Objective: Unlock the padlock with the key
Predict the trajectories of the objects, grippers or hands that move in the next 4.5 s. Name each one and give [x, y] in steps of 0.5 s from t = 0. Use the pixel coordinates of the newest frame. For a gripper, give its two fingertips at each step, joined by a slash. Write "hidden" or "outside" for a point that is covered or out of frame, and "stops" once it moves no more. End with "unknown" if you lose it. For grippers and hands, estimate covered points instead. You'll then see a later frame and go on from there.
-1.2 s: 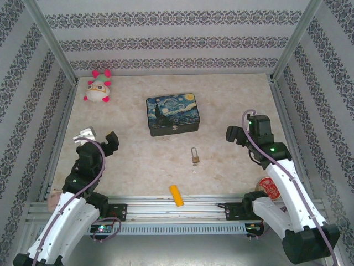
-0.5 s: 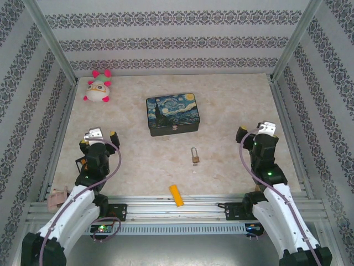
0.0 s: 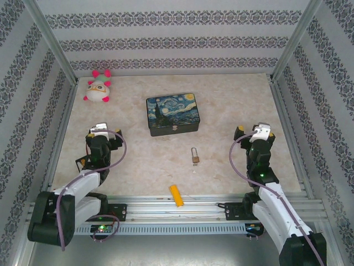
robot's left gripper: [95, 133]/[115, 130] [102, 129]/[122, 128] [105, 129]/[124, 130] [107, 120]/[125, 122] stops
robot's right gripper: [243, 127]/[264, 131] [244, 124]/[265, 129] [245, 124]/[266, 129] [242, 124]/[262, 129] [237, 123]/[256, 126] [237, 122]/[256, 125] [228, 120]/[246, 120] stops

